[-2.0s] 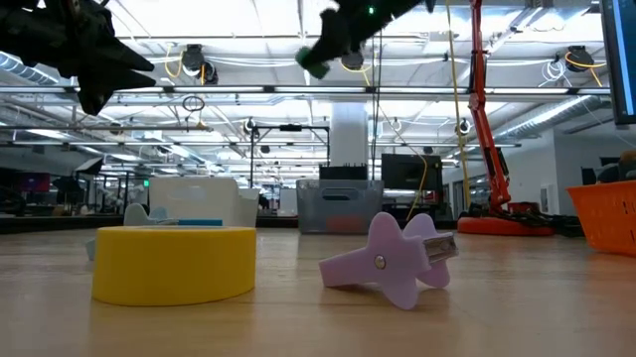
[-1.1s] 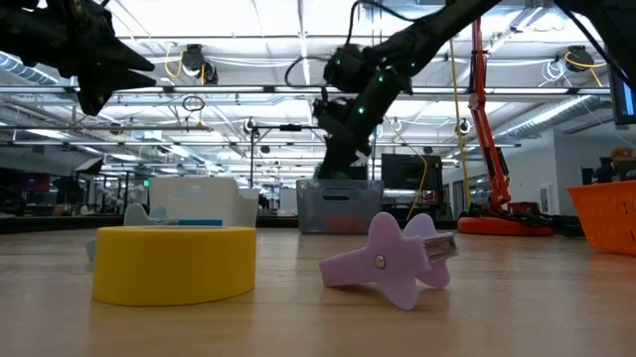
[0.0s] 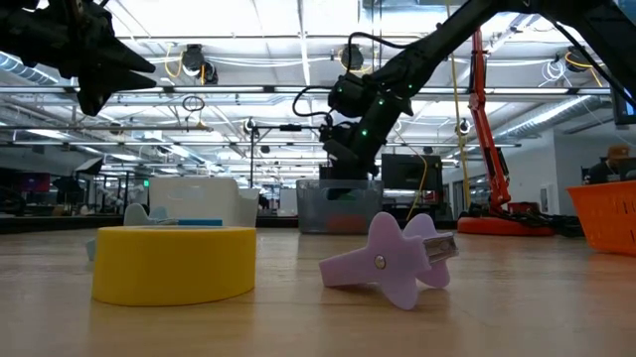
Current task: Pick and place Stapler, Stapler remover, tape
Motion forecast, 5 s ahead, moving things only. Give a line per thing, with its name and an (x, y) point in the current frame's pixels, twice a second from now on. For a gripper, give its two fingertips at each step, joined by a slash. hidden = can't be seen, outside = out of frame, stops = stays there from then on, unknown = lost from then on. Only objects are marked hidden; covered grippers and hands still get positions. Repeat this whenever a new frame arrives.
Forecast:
robot's left gripper: (157, 85)/(156, 72) (157, 86)/(156, 72) (157, 83)/(157, 68) (165, 75)/(162, 56) (157, 140)/(156, 125) (170, 166)/(178, 157) (164, 195)/(177, 189) (169, 224)/(184, 220) (179, 220)/(195, 213) (179, 220)/(197, 213) (173, 222)/(209, 209)
robot's right gripper: (329, 199)/(332, 200) (329, 199)/(334, 200) (319, 157)/(325, 163) (364, 80)/(366, 92) (432, 75)/(433, 92) (464, 96)/(462, 110) stops

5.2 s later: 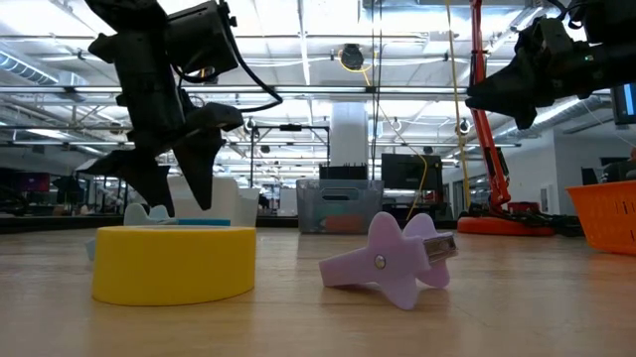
blue tape roll: (204, 231) (204, 231) (233, 168) (295, 81) (324, 121) (333, 178) (329, 195) (337, 195) (337, 195) (335, 202) (331, 209)
robot's left gripper: (175, 222)/(208, 210) (174, 244)/(201, 237) (200, 212)/(205, 209) (301, 72)/(304, 68) (332, 124)/(335, 122) (327, 184)/(329, 184) (324, 193)/(326, 193) (330, 196)/(331, 196) (328, 197)/(332, 197) (328, 197)/(332, 197) (323, 196)/(333, 198)

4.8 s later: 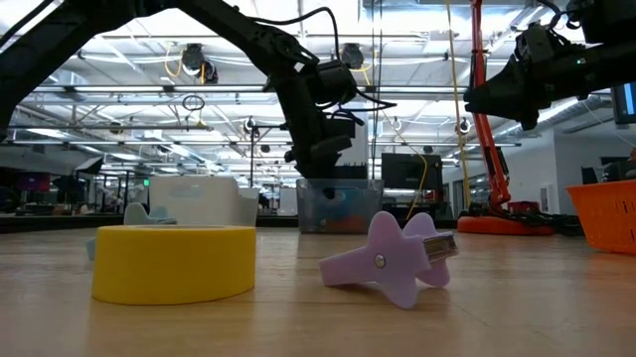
yellow tape roll: (174, 265) (174, 265) (174, 265) (174, 265) (174, 265) (174, 265) (186, 260) (248, 203) (331, 89) (347, 99) (345, 143)
robot's left gripper: (327, 197)/(332, 197) (323, 167)/(336, 167) (315, 78)/(330, 65) (257, 82)/(274, 62) (241, 152)/(238, 135) (243, 208)/(214, 201) (237, 257)/(206, 266) (265, 244)/(263, 243) (336, 88)/(337, 86) (347, 95)/(349, 95) (346, 157)/(349, 157)

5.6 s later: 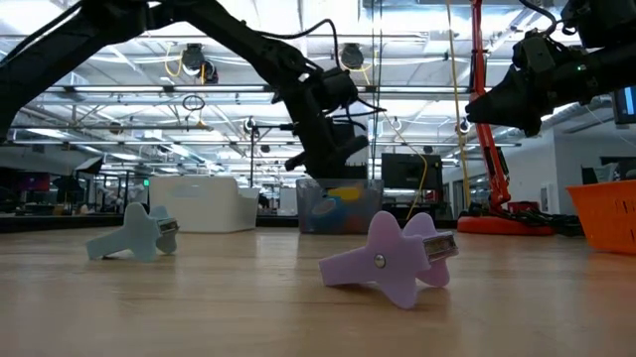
robot's left gripper: (340, 197)/(342, 197) (342, 196)/(346, 196) (337, 198)/(348, 196) (319, 135)/(334, 128) (261, 86)/(275, 75) (182, 118)/(193, 116) (156, 189)/(161, 193) (165, 212)/(163, 211) (180, 190)/(165, 178) (177, 215)/(158, 203) (180, 218)/(166, 213)

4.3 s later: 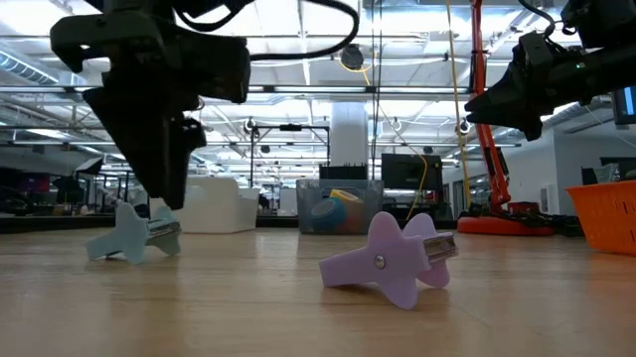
light blue staple remover: (134, 235) (134, 235) (138, 234) (146, 235) (146, 235) (148, 234) (160, 231) (227, 183) (339, 88) (388, 40) (390, 37)
robot's left gripper: (175, 208)/(158, 197) (174, 220)/(155, 210) (180, 218)/(170, 214) (168, 233)/(160, 227) (173, 231)/(165, 224) (176, 231)/(169, 224) (184, 222)/(184, 222) (221, 196)/(221, 196) (352, 75)/(352, 75) (372, 45)/(372, 45) (374, 37)/(374, 37)
robot's right gripper: (464, 113)/(466, 123) (464, 113)/(466, 123) (463, 113)/(466, 123) (463, 113)/(466, 123) (463, 113)/(466, 123) (464, 113)/(466, 123) (464, 113)/(466, 123) (464, 108)/(466, 121) (458, 68)/(454, 87) (438, 37)/(428, 68) (416, 28)/(407, 58)

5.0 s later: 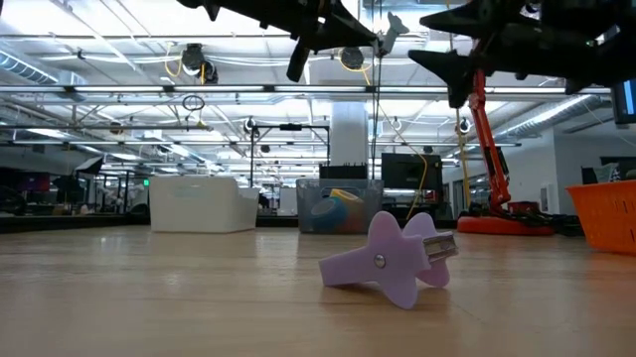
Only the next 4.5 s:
robot's left gripper: (374, 37)/(374, 37) (371, 45)/(371, 45) (371, 41)/(371, 41) (373, 43)/(373, 43) (377, 43)/(377, 43) (378, 41)/(378, 41) (376, 45)/(380, 38) (346, 58)/(357, 34) (308, 68)/(321, 46) (310, 84)/(325, 60)
robot's right gripper: (416, 28)/(407, 58) (404, 18)/(395, 48) (402, 24)/(396, 47) (400, 26)/(396, 46) (399, 31)/(396, 45) (397, 37)/(397, 38) (398, 35)/(398, 35) (403, 30)/(403, 30) (491, 27)/(491, 27) outside

